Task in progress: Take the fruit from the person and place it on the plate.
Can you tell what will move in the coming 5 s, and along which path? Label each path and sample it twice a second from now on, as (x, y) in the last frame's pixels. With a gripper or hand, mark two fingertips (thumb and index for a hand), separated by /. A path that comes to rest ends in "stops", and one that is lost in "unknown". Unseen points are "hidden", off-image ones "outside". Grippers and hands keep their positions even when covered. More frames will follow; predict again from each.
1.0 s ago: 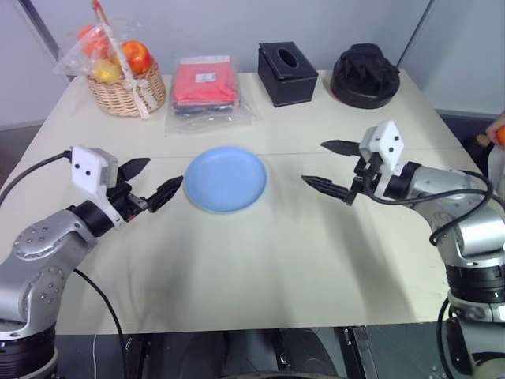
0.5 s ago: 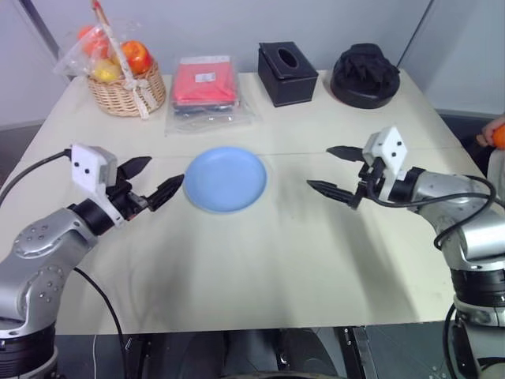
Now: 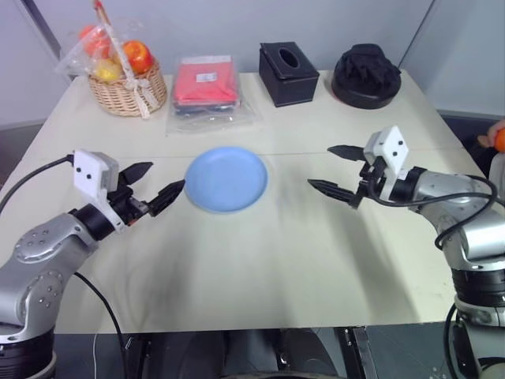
orange fruit: (503, 141) (426, 123) (329, 102) (289, 97) (294, 92) (285, 92) (279, 92) (278, 88) (269, 107) (255, 148) (232, 178)
left gripper: (153, 163)/(185, 180) (153, 162)/(186, 180) (154, 162)/(186, 179) (155, 162)/(187, 179) (157, 159)/(189, 178) (157, 160)/(189, 179) (156, 161)/(189, 180) (156, 161)/(189, 180) (154, 163)/(187, 181) (151, 166)/(184, 183) (134, 177)/(169, 192)
right gripper: (308, 180)/(327, 149) (308, 181)/(327, 150) (308, 182)/(327, 152) (302, 162)/(323, 142) (287, 112)/(311, 117) (280, 101)/(303, 109) (269, 91)/(294, 99) (259, 87)/(285, 88) (250, 110)/(276, 104) (239, 159)/(263, 143) (222, 190)/(244, 170)
human hand: (492, 146)/(503, 131) (427, 127)/(418, 118) (346, 102)/(311, 103) (311, 92)/(268, 100) (314, 84)/(271, 94) (306, 84)/(263, 94) (301, 84)/(256, 92) (299, 81)/(256, 90) (356, 93)/(326, 99) (450, 122)/(446, 119) (476, 129)/(472, 124)

